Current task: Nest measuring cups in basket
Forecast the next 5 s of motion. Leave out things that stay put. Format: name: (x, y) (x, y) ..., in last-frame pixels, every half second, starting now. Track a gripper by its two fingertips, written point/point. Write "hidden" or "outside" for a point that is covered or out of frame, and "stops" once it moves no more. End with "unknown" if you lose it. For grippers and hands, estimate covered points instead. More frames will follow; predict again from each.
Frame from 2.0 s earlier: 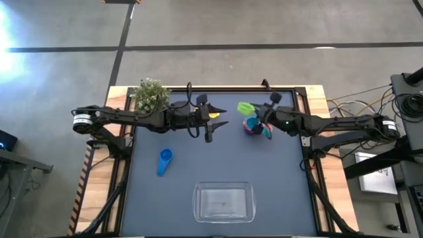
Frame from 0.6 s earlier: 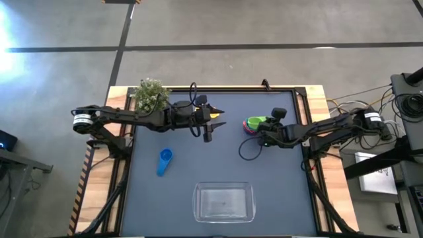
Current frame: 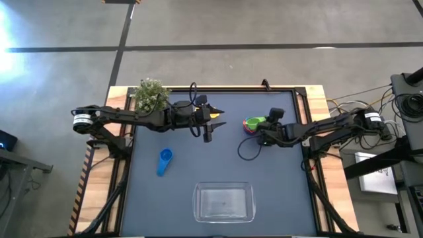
blue measuring cup: (165, 161) (165, 161) (165, 161) (165, 161) (165, 161) (165, 161) (165, 161) (166, 161) (172, 159) (192, 139) (211, 119)
robot's left gripper: (225, 112)/(226, 122) (224, 113)/(226, 122) (220, 115)/(221, 124) (194, 125)/(197, 133) (168, 141)/(173, 146) (160, 152)/(166, 157) (158, 160)/(166, 165) (162, 163)/(168, 167) (173, 166)/(173, 167) (192, 142)/(192, 142) (210, 121)/(210, 121)
robot's right gripper: (263, 123)/(265, 118) (257, 133)/(258, 128) (252, 125)/(253, 120) (251, 127)/(252, 122) (251, 127)/(252, 121) (251, 128)/(252, 123) (251, 128)/(252, 123) (251, 128)/(252, 123) (251, 128)/(252, 123) (249, 126)/(251, 121) (245, 133)/(245, 127)

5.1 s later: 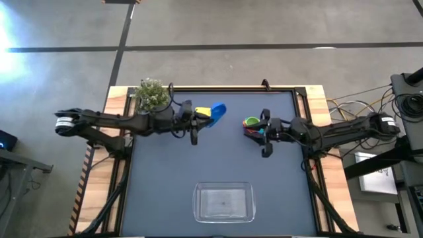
blue measuring cup: (216, 113) (224, 111) (225, 110) (225, 112) (226, 114) (236, 118) (250, 124) (255, 126) (254, 126) stops
robot's left gripper: (214, 120)/(214, 120) (222, 117)/(222, 117) (222, 115)/(222, 115) (222, 115)/(222, 115) (222, 116)/(222, 117) (219, 112)/(220, 117) (219, 112)/(220, 117) (219, 113)/(220, 118) stops
robot's right gripper: (244, 133)/(244, 127) (233, 128)/(233, 123) (225, 125)/(224, 121) (220, 124)/(219, 122) (221, 127)/(221, 127) (241, 132)/(241, 132) (253, 139)/(253, 139) (253, 139)/(253, 139) (252, 137)/(252, 137) (250, 139)/(250, 139) (252, 141)/(252, 139)

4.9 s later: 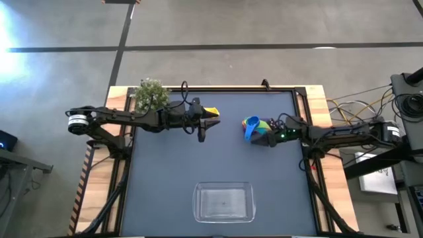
robot's right gripper: (251, 142)/(251, 141) (266, 126)/(268, 123) (265, 125)/(265, 125) (259, 123)/(259, 123) (257, 122)/(257, 122) (255, 120)/(255, 120) (248, 136)/(248, 134) (243, 142)/(243, 133) (240, 142)/(239, 133) (238, 140)/(237, 132) (230, 138)/(232, 129)

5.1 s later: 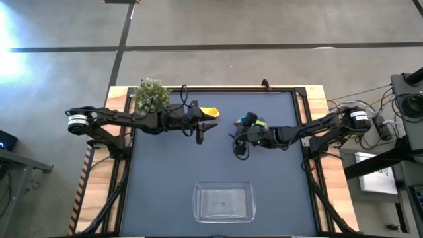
robot's left gripper: (216, 119)/(218, 124) (216, 119)/(218, 124) (216, 119)/(218, 124) (216, 119)/(218, 124) (206, 112)/(207, 116) (203, 106)/(205, 112) (204, 101)/(206, 109) (207, 105)/(207, 113) (203, 103)/(203, 112) (199, 104)/(198, 114) (196, 106)/(195, 116)
robot's right gripper: (230, 134)/(233, 125) (231, 137)/(233, 129) (246, 133)/(248, 125) (247, 128)/(251, 120) stops

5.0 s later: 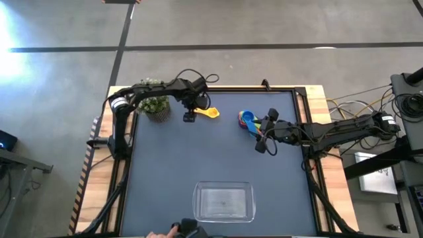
yellow measuring cup: (208, 112) (208, 112) (208, 112) (213, 107) (224, 101) (235, 99) (240, 99) (239, 100) (241, 105) (245, 112) (248, 118)
robot's left gripper: (196, 106)/(195, 116) (199, 106)/(196, 115) (199, 110)/(197, 115) (199, 108)/(199, 112) (215, 103)/(217, 107) (230, 102)/(233, 106) (233, 104)/(236, 108) (232, 105)/(235, 110) (232, 106)/(235, 110) (221, 103)/(228, 115) (218, 112)/(222, 121)
robot's right gripper: (248, 130)/(251, 122) (247, 130)/(251, 121) (247, 130)/(251, 121) (247, 129)/(251, 121) (246, 127)/(250, 120) (247, 122)/(251, 115) (237, 111)/(241, 105) (234, 109)/(237, 105) (234, 108)/(234, 108) (238, 117)/(238, 117) (249, 128)/(249, 128)

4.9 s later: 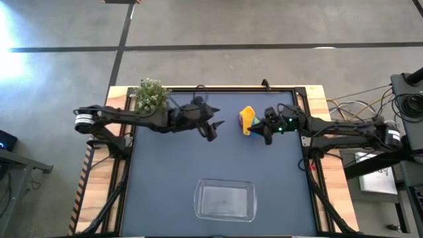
robot's left gripper: (220, 110)/(224, 120) (215, 118)/(218, 126) (215, 120)/(218, 129) (215, 121)/(218, 130) (215, 122)/(218, 130) (215, 122)/(217, 131) (215, 123)/(217, 129) (216, 125)/(216, 126) (215, 125)/(215, 125) (215, 123)/(215, 123) (212, 123)/(212, 123)
robot's right gripper: (248, 128)/(248, 128) (251, 127)/(251, 127) (249, 128)/(249, 128) (248, 126)/(250, 126) (250, 121)/(252, 119) (249, 121)/(250, 120) (239, 126)/(239, 125) (241, 130)/(241, 130) (252, 127)/(252, 127) (255, 119)/(255, 119) (254, 127)/(258, 119)

